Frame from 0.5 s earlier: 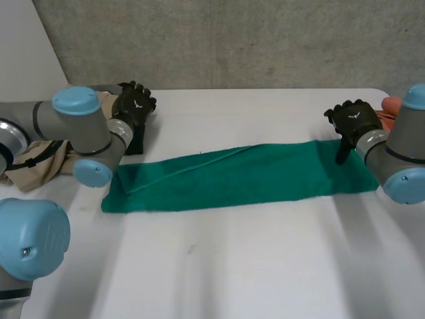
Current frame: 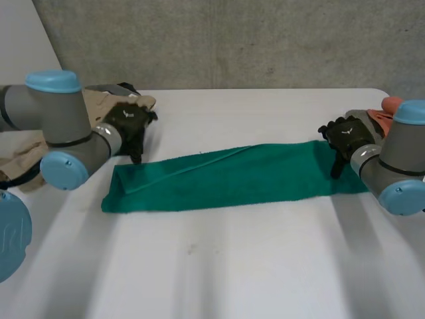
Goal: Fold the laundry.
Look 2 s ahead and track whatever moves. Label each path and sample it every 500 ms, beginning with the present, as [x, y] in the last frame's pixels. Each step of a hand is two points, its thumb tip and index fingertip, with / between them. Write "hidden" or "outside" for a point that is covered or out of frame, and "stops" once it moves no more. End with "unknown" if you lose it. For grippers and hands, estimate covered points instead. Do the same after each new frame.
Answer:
left black-gloved robot hand: [137, 162]/[156, 118] [129, 147]/[146, 104] [121, 132]/[136, 89] [135, 156]/[154, 114] [152, 185]/[177, 145]

